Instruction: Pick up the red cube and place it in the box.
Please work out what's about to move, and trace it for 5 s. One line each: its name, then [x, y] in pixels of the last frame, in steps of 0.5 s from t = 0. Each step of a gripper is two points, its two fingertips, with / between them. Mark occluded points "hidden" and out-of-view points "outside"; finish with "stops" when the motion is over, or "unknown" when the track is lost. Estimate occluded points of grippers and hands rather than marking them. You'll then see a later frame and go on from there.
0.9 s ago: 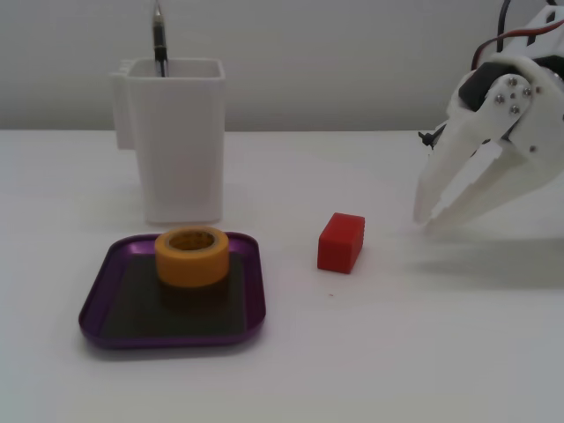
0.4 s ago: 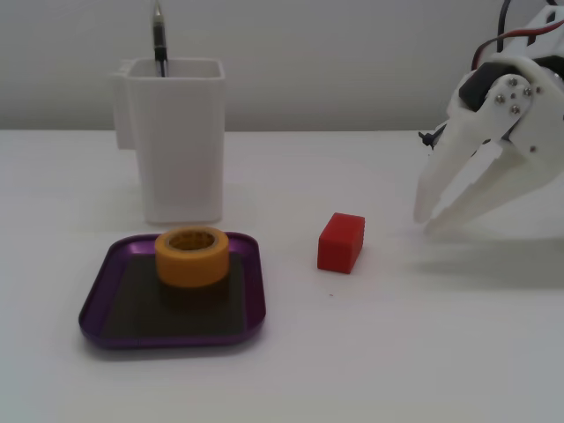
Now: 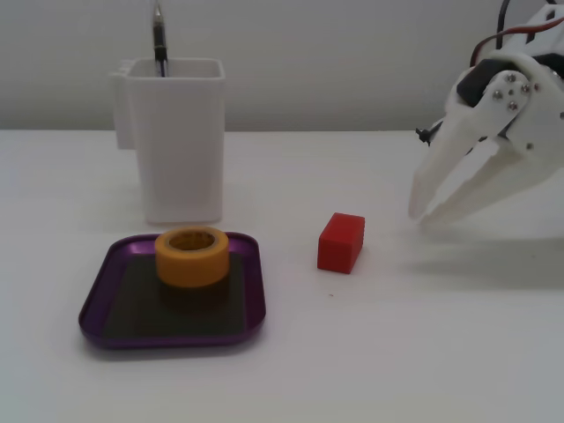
red cube: [341, 242] [341, 242] [341, 242] [341, 242] [338, 231] [324, 177] [253, 217] [177, 254] [165, 262] [167, 289] [167, 295]
white robot gripper: [413, 218]/[422, 226] [387, 144]/[399, 159] [306, 204]/[377, 223] [306, 225]/[374, 243] [302, 231]/[368, 248] [286, 181]/[350, 195] [212, 222]/[275, 232] [142, 256]/[200, 271] [131, 265]/[189, 280] [143, 264]/[213, 277] [167, 60]/[226, 93]

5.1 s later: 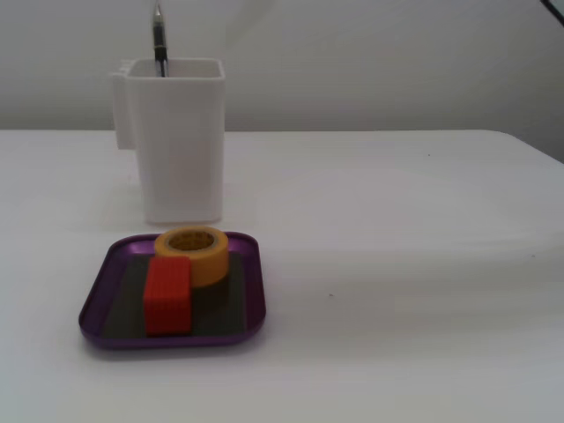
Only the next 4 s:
white robot gripper: [172, 9]/[227, 47] outside [354, 58]/[411, 106] [389, 190]/[437, 225] [405, 218]/[446, 249] [440, 241]/[449, 252] stops

